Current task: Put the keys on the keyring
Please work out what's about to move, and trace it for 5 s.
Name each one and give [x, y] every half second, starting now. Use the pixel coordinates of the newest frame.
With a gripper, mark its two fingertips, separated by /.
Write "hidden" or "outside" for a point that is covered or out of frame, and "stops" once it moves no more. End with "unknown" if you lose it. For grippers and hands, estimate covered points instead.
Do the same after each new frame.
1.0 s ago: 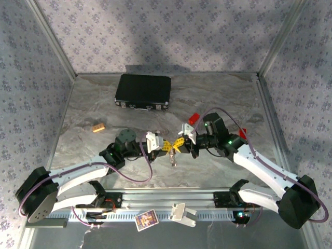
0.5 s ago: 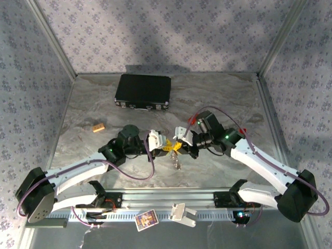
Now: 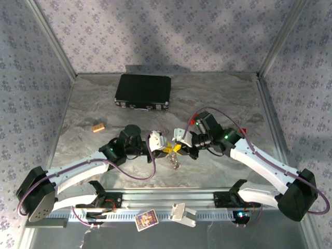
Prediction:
robot's left gripper: [171, 148]/[172, 150] [172, 149]/[172, 149] [172, 147]/[172, 148] [171, 145]/[171, 145] stops
robot's right gripper: [175, 150]/[175, 150] [176, 148]/[176, 144] [177, 149]/[178, 144] [178, 143]/[181, 140] [176, 146]/[178, 145] [176, 147]/[176, 147] [175, 147]/[178, 145] [177, 157]/[181, 150] [174, 151]/[177, 145] [173, 146]/[175, 142] [174, 144]/[174, 144]

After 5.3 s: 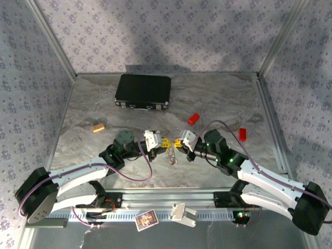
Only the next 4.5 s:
large metal keyring with mint handle: [171, 154] [173, 157] [163, 156] [153, 155] [155, 157] stops
key with green tag: hidden [169, 153] [158, 151] [147, 149] hidden hidden hidden [176, 153] stops
key with red tag: [173, 143] [175, 144] [162, 145] [149, 145] hidden hidden hidden [186, 156] stops
robot's left gripper: [171, 144]/[171, 144] [170, 144]/[170, 145] [160, 127]/[166, 137] [111, 112]/[125, 113] [105, 120]/[119, 118] [103, 122]/[117, 120] [92, 122]/[112, 119] [93, 126]/[111, 124] [93, 119]/[110, 117] [92, 120]/[110, 118]
robot's right gripper: [175, 143]/[175, 143] [178, 143]/[178, 143] [178, 141]/[178, 141] [147, 145]/[147, 145] [161, 148]/[161, 148] [182, 154]/[182, 154] [191, 142]/[194, 135] [224, 122]/[234, 122] [221, 118]/[238, 118] [220, 119]/[238, 119]

